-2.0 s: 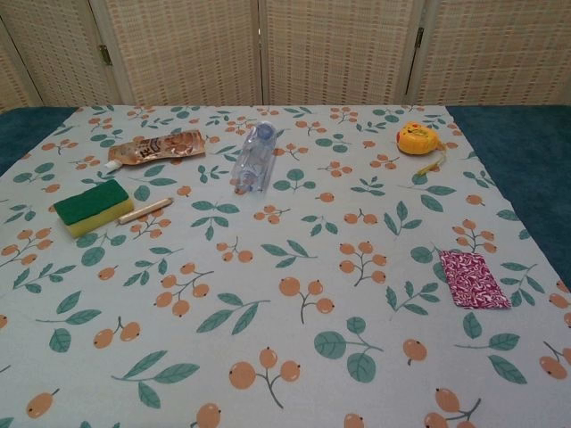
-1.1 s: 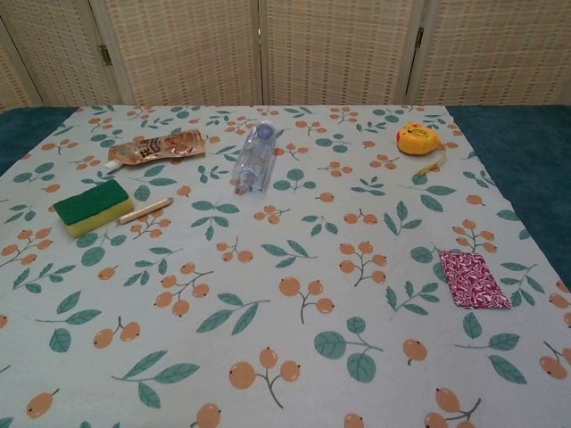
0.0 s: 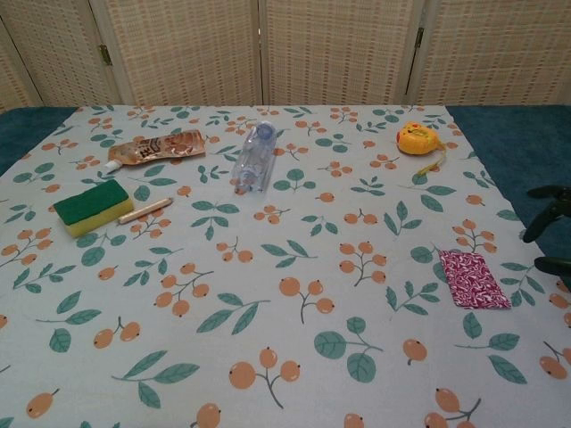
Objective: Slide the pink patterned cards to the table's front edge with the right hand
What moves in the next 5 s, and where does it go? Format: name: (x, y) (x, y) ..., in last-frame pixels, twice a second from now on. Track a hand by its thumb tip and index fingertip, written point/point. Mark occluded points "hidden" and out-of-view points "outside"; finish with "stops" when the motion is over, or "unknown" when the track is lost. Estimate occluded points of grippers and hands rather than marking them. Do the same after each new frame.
pink patterned card: (473, 279) (473, 279) (468, 280) (452, 279) (452, 279) (448, 279) (416, 280) (398, 277) (398, 277) (395, 288) (395, 330)
pink patterned card: (473, 279) (473, 279) (469, 280) (455, 279) (454, 279) (450, 279) (417, 280) (398, 277) (398, 277) (398, 283) (400, 286)
right robot hand: (537, 262)/(526, 239) (495, 290)/(492, 267) (478, 299)/(477, 276) (450, 292)/(452, 271) (443, 288)/(444, 265) (472, 302)/(472, 282) (441, 300)/(441, 277) (423, 288)/(423, 264) (393, 277)/(397, 259) (392, 303)/(393, 277) (397, 342)/(392, 307)

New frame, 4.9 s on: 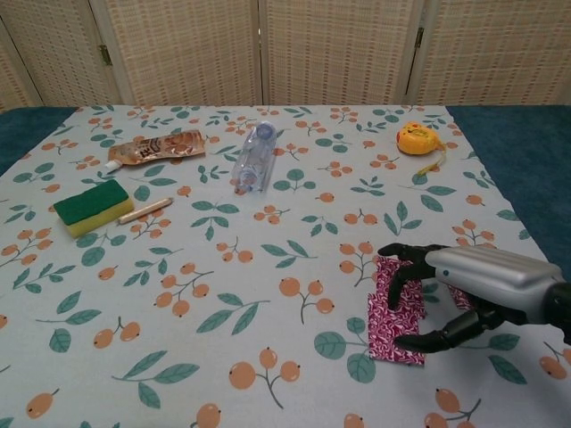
pink patterned card: (395, 328) (395, 335) (394, 338) (394, 338) (394, 338) (389, 354) stops
right robot hand: (396, 342)/(392, 308) (400, 343)/(394, 307) (400, 358)/(393, 319) (405, 354)/(396, 314) (400, 338)/(396, 305) (398, 356)/(392, 317) (410, 326)/(403, 287) (439, 300)/(422, 249) (468, 308)/(445, 249) (474, 309)/(452, 250) (475, 309)/(452, 250)

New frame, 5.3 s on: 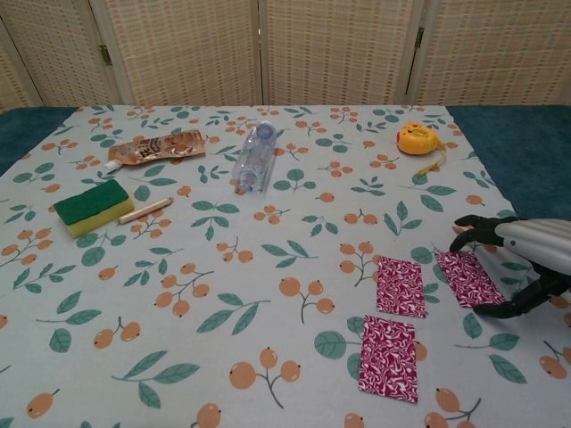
pink patterned card: (469, 279) (459, 282) (422, 301) (399, 325) (388, 341) (390, 345) (390, 346) (392, 355) (392, 362) stops
right robot hand: (476, 309)/(452, 250) (472, 308)/(454, 257) (437, 330)/(419, 273) (411, 356)/(396, 296) (397, 374)/(385, 312) (397, 379)/(384, 313) (397, 385)/(380, 310) (403, 373)/(385, 291) (412, 332)/(400, 253) (414, 314)/(406, 247) (407, 317)/(399, 255)

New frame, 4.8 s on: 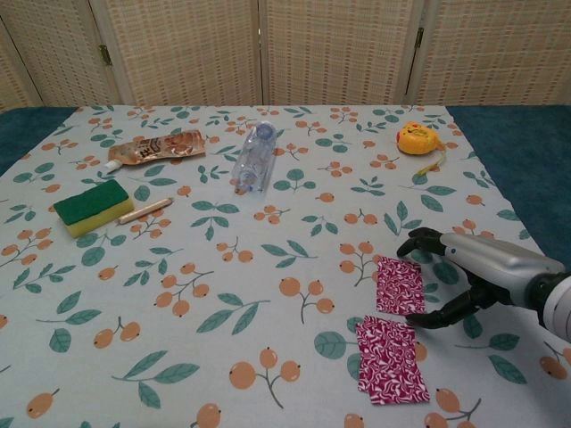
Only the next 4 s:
pink patterned card: (400, 286) (400, 286) (400, 284) (406, 276) (391, 322) (389, 346) (388, 352) (386, 356) (385, 358)
right robot hand: (408, 318)/(400, 254) (406, 315)/(399, 256) (406, 310)/(401, 255) (416, 302)/(407, 248) (407, 353)/(388, 287) (403, 379)/(383, 309) (402, 389)/(380, 313) (401, 388)/(377, 305) (478, 321)/(449, 235)

